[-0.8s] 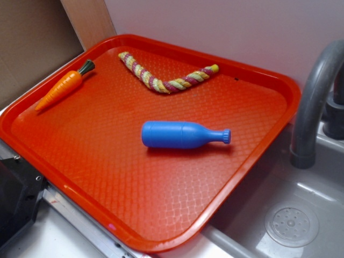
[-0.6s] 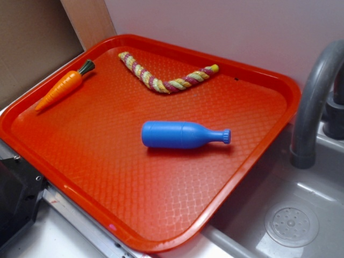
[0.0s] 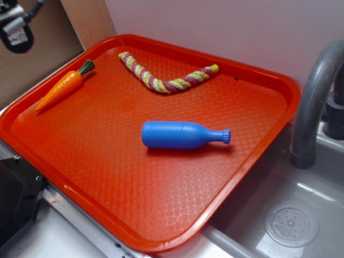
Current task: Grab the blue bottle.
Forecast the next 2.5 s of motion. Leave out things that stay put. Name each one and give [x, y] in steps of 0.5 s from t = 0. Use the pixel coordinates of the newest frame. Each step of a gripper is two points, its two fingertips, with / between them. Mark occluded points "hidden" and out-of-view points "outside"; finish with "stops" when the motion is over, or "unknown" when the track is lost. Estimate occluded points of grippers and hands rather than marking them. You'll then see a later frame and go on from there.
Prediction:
robot's right gripper: [18, 23]/[31, 39] [62, 25]/[64, 48] [116, 56]/[110, 82] [165, 110]/[159, 143] [171, 135]/[167, 167] [152, 119]/[153, 147]

